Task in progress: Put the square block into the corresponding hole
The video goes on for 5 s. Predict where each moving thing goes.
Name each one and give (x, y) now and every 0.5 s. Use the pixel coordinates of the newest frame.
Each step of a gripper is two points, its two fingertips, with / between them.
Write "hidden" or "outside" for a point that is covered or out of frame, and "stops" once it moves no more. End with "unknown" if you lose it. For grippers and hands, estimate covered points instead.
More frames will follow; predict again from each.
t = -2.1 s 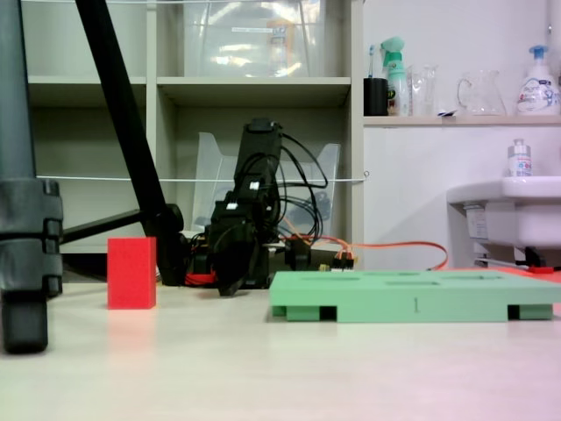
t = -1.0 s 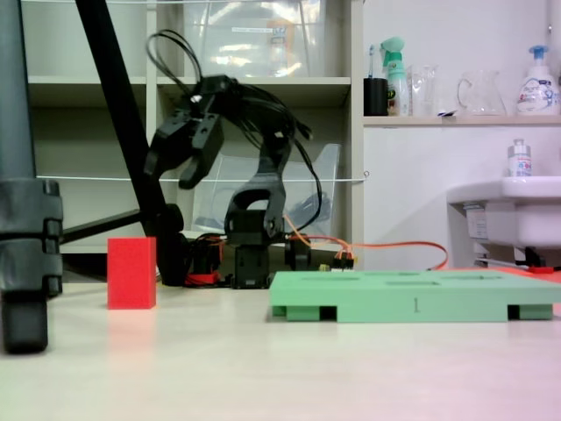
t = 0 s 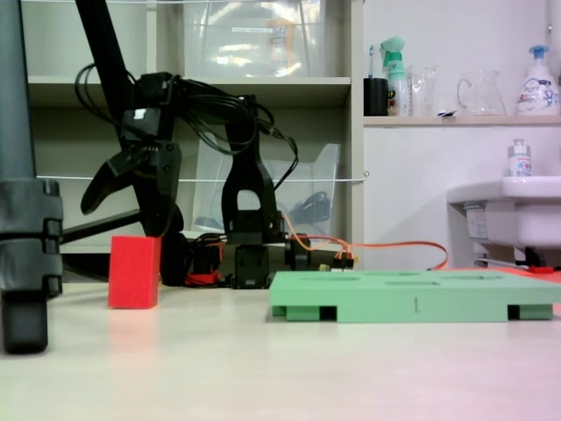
red square block: (134, 272) (131, 273) (135, 272) (152, 264) (194, 230) (325, 208) (397, 219) (414, 237) (413, 241) (413, 245) (414, 251)
gripper: (89, 226)/(149, 231) (94, 238)/(154, 241) (105, 280)/(163, 279) (133, 284)/(168, 283) (173, 226)/(208, 227) (312, 202)/(349, 199) (390, 237)/(426, 224) (398, 243)/(434, 230) (394, 243)/(429, 231) (395, 251)/(431, 241) (395, 268)/(432, 258)

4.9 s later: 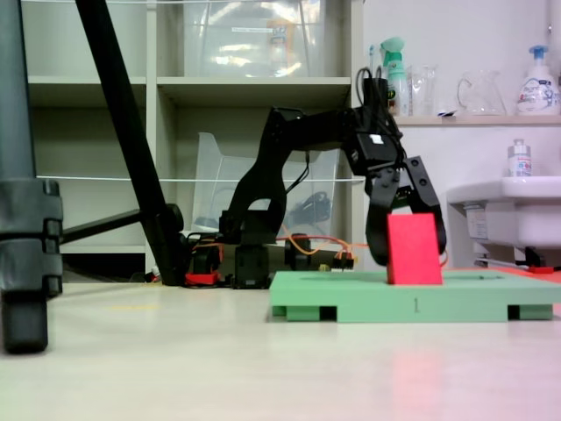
red square block: (415, 252) (414, 247) (405, 223) (403, 233) (407, 238) (407, 239) (407, 244) (410, 246) (415, 251) stops
gripper: (397, 264)/(433, 254) (391, 262)/(429, 251) (386, 219)/(422, 210) (381, 244)/(416, 237) (383, 263)/(419, 257) (380, 272)/(417, 267) (374, 273)/(417, 266) (382, 275)/(424, 269) (377, 290)/(419, 285) (371, 283)/(421, 278) (364, 264)/(424, 258)

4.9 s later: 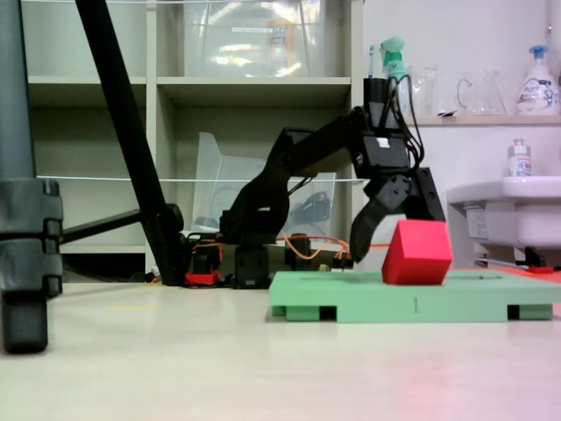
red square block: (417, 254) (413, 257) (413, 257) (414, 257) (419, 253) (413, 239) (416, 225) (419, 211) (407, 211) (390, 224) (377, 241)
gripper: (364, 265)/(423, 259) (364, 254)/(424, 248) (372, 258)/(433, 250) (380, 271)/(441, 263) (401, 266)/(438, 261) (397, 241)/(431, 238) (401, 226)/(435, 224) (408, 206)/(440, 206) (399, 207)/(431, 206) (372, 228)/(404, 226) (368, 244)/(399, 243)

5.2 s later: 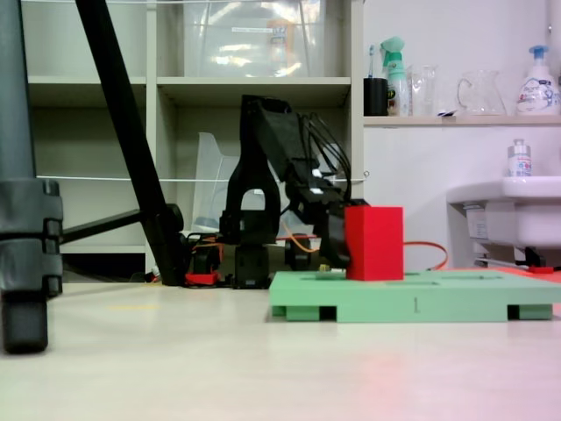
red square block: (374, 243) (371, 243) (373, 243) (383, 244) (394, 245) (410, 266) (409, 272) (412, 275) stops
gripper: (356, 263)/(389, 261) (347, 226)/(387, 221) (347, 242)/(388, 239) (354, 248)/(390, 244) (373, 245)/(409, 238) (395, 261)/(432, 252) (355, 245)/(415, 234) (200, 90)/(251, 117) (201, 155)/(217, 193) (238, 274)/(247, 299) (236, 276)/(245, 300)

